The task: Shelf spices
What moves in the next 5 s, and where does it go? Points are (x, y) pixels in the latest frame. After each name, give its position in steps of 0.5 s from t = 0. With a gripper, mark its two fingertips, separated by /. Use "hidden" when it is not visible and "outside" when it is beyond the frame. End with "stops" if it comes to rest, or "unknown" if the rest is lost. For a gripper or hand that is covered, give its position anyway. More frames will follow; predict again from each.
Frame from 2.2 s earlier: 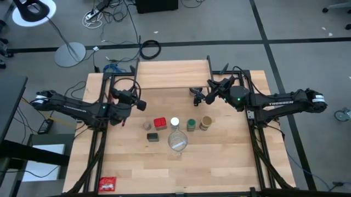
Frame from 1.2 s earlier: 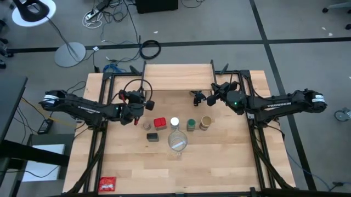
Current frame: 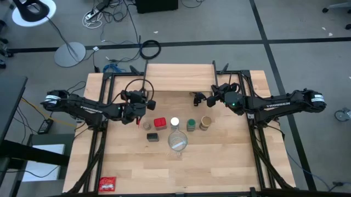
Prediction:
wooden shelf with black metal frame: (180, 79) (180, 79) (180, 80) (180, 81) (179, 83) (177, 85) (177, 85) stops
robot's left gripper: (146, 90)/(148, 90) (147, 90)/(150, 92) (147, 92)/(152, 95) (146, 92)/(152, 94) (147, 94)/(156, 99) (146, 94)/(156, 100) (146, 94)/(156, 100) (141, 93)/(152, 98) (140, 93)/(151, 97) (137, 91)/(148, 95) (127, 83)/(139, 87)
robot's right gripper: (210, 87)/(211, 86) (208, 88)/(212, 86) (206, 91)/(212, 87) (205, 92)/(211, 87) (203, 96)/(211, 91) (202, 97)/(209, 92) (202, 99)/(209, 93) (204, 96)/(213, 90) (205, 94)/(213, 89) (209, 92)/(219, 87) (209, 87)/(218, 81)

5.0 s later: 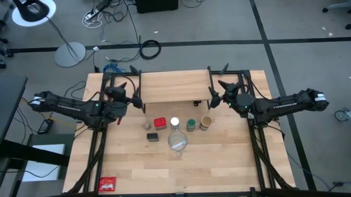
robot's left gripper: (127, 83)/(139, 87) (125, 83)/(129, 84) (127, 85)/(127, 85) (132, 81)/(132, 81) (139, 81)/(139, 81) (142, 78)/(142, 78) (142, 75)/(143, 75) (137, 73)/(139, 75) (141, 100)/(142, 106) (146, 127)/(145, 134) (146, 122)/(145, 131)
robot's right gripper: (209, 87)/(218, 81) (212, 85)/(212, 85) (211, 86)/(211, 86) (211, 86)/(211, 86) (211, 87)/(211, 87) (211, 89)/(211, 89) (209, 85)/(209, 85) (206, 87)/(206, 87) (206, 93)/(206, 93) stops

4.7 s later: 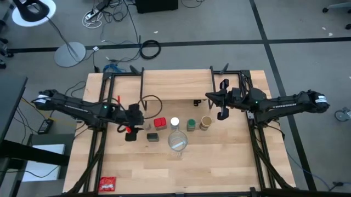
small clear spice jar: (147, 126) (147, 126) (147, 126) (147, 121) (149, 109) (150, 97) (151, 82) (150, 71) (149, 71) (148, 74) (149, 76)
robot's left gripper: (145, 122)/(144, 129) (146, 120)/(145, 131) (148, 121)/(147, 131) (148, 123)/(148, 128) (147, 117)/(147, 123) (149, 97)/(151, 104) (148, 78)/(150, 84) (150, 69)/(151, 75) (149, 70)/(148, 75) (148, 73)/(147, 79) (149, 74)/(148, 80)

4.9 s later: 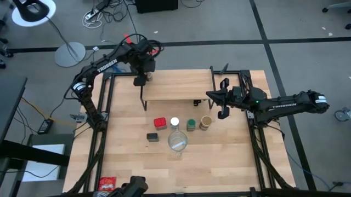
black-lidded spice tin: (153, 137) (153, 137) (153, 137) (153, 137) (153, 137) (153, 137) (153, 137) (153, 137) (153, 137) (156, 136) (170, 132)
robot's left gripper: (149, 75)/(148, 80) (149, 73)/(148, 79) (148, 73)/(148, 80) (148, 67)/(148, 76) (158, 76)/(157, 85) (157, 108)/(155, 116) (153, 123)/(153, 131) (150, 129)/(151, 136) (150, 129)/(151, 141) (152, 133)/(152, 140) (160, 124)/(159, 128)

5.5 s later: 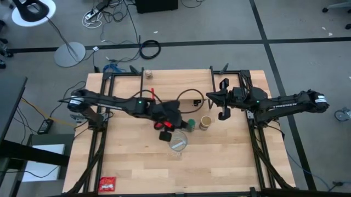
black-lidded spice tin: (185, 126) (196, 135) (196, 135) (194, 135) (193, 135) (192, 136) (192, 136) (191, 138) stops
robot's left gripper: (183, 122)/(182, 127) (194, 130)/(193, 135) (195, 130)/(194, 134) (193, 128)/(193, 132) (191, 130)/(192, 134) (192, 130)/(192, 134) (192, 130)/(192, 135) (192, 131)/(192, 137) (193, 124)/(193, 133) (168, 109)/(169, 119) (156, 116)/(159, 125)

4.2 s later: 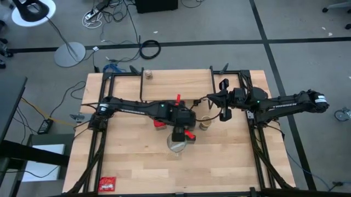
red-lidded spice container: (160, 124) hidden hidden hidden hidden hidden (168, 98) (171, 100) (173, 102) (177, 106) (190, 134)
robot's left gripper: (184, 117)/(184, 127) (160, 111)/(162, 120) (157, 117)/(159, 126) (160, 118)/(162, 127) (162, 120)/(164, 129) (163, 119)/(164, 126) (162, 95)/(166, 102) (166, 97)/(170, 104) (167, 99)/(171, 107) (170, 96)/(173, 105) (188, 130)/(186, 138)

